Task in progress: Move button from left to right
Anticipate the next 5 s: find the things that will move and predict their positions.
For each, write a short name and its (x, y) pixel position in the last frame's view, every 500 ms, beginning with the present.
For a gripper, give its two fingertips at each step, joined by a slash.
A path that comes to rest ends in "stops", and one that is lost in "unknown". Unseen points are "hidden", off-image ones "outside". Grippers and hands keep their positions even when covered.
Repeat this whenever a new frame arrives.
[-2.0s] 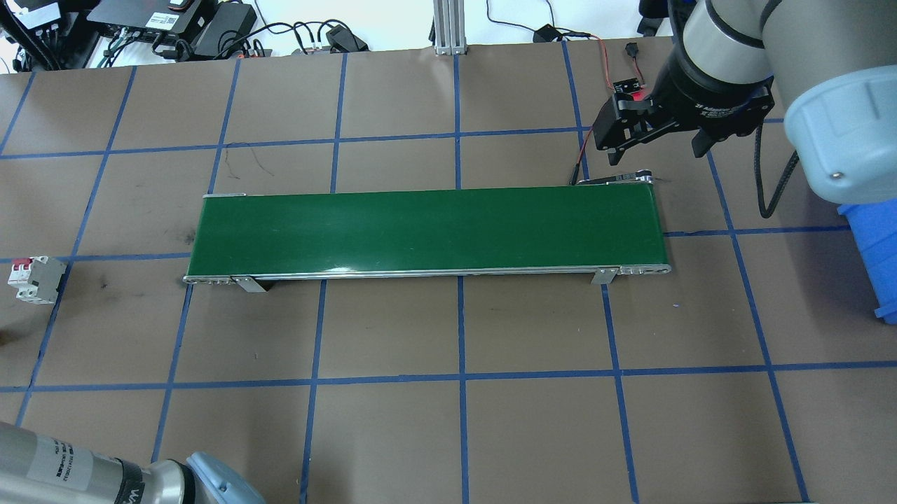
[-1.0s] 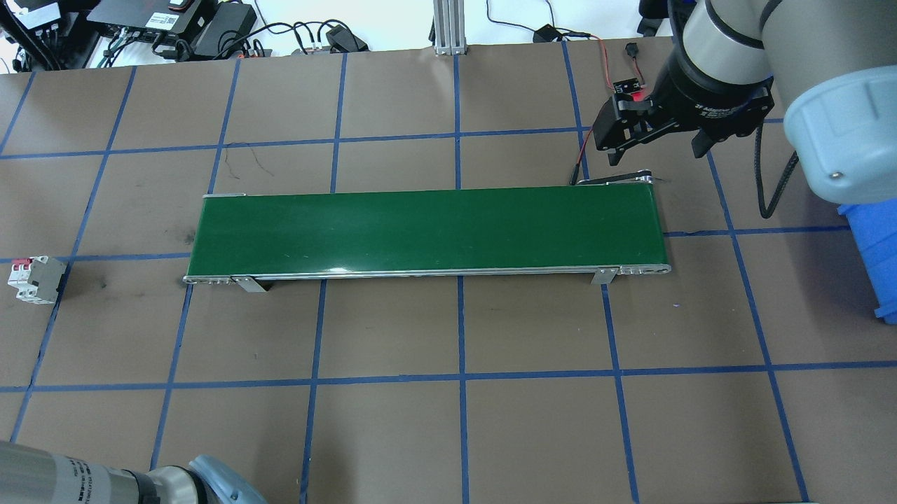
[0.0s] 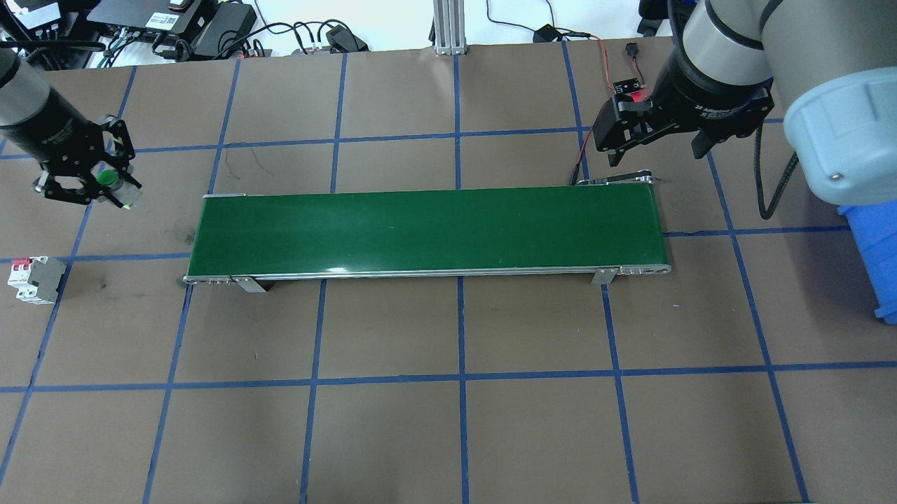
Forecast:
green push button with white body: (119, 189) (190, 178) (227, 196) (240, 210) (244, 220) (247, 223) (248, 225) (250, 225) (251, 227) (257, 228) (286, 228)
left gripper: (121, 206)/(139, 186) (193, 193)/(208, 174) (230, 212)/(243, 192) (240, 225)/(252, 204) (245, 234)/(257, 213) (248, 238)/(259, 217) (249, 239)/(261, 218) (250, 240)/(262, 219) (251, 243)/(264, 220) (248, 247)/(267, 221) (233, 255)/(261, 207)

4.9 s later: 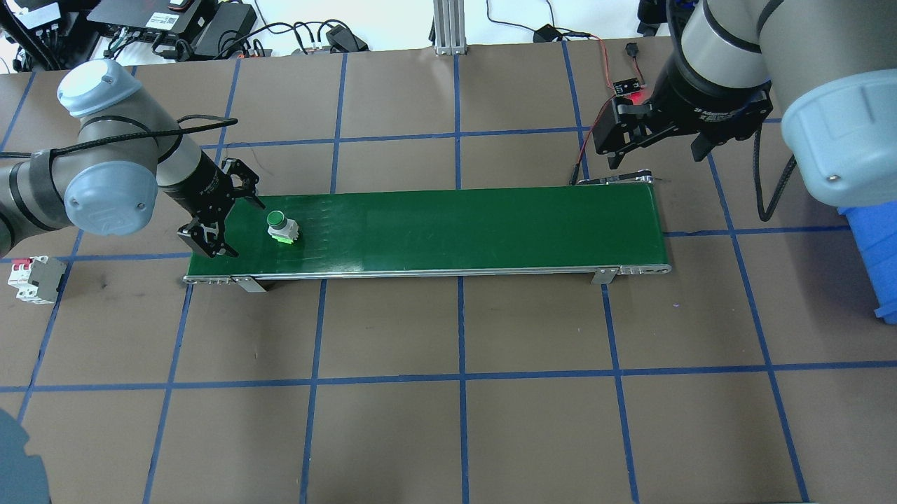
green push button with white body: (283, 228) (310, 228) (337, 226) (365, 225) (393, 224) (419, 224) (449, 224) (480, 222) (510, 221) (540, 221) (571, 220)
left gripper: (235, 255)/(264, 207) (197, 244)/(236, 200) (134, 206)/(200, 172) (132, 177)/(216, 154) (143, 164)/(231, 145) (153, 136)/(243, 120) (168, 97)/(258, 81) (187, 91)/(277, 75) (195, 92)/(284, 75) stops
right gripper: (612, 168)/(697, 161) (610, 172)/(692, 166) (601, 182)/(674, 178) (589, 187)/(654, 183) (578, 190)/(638, 186) (564, 192)/(622, 192) (551, 192)/(607, 199) (545, 192)/(599, 203) (537, 197)/(591, 209) (531, 206)/(584, 218) (544, 216)/(592, 223)

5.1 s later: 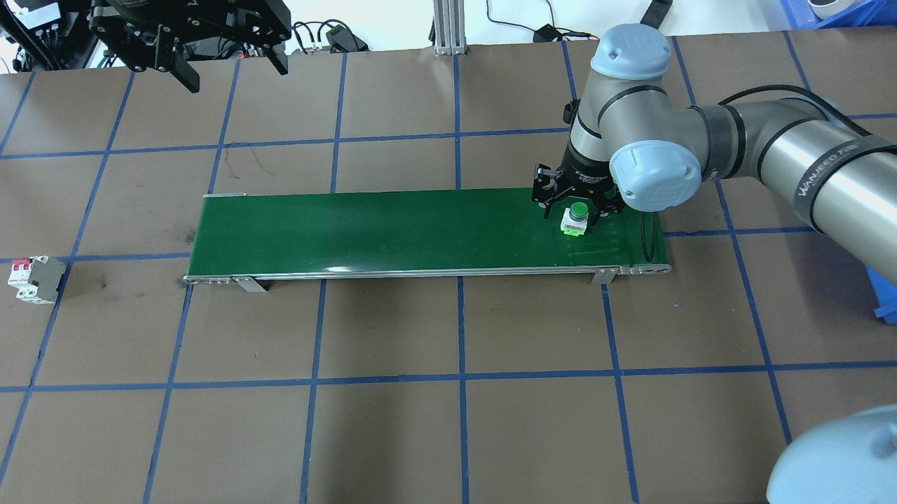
green push button with white body: (575, 220) (602, 215) (725, 172) (875, 169) hidden hidden hidden hidden hidden hidden hidden
right gripper: (545, 217)/(593, 224) (587, 217)/(616, 218) (708, 176)/(740, 171) (859, 174)/(889, 168) outside outside outside outside outside (786, 143)/(847, 132) (660, 146)/(754, 137)

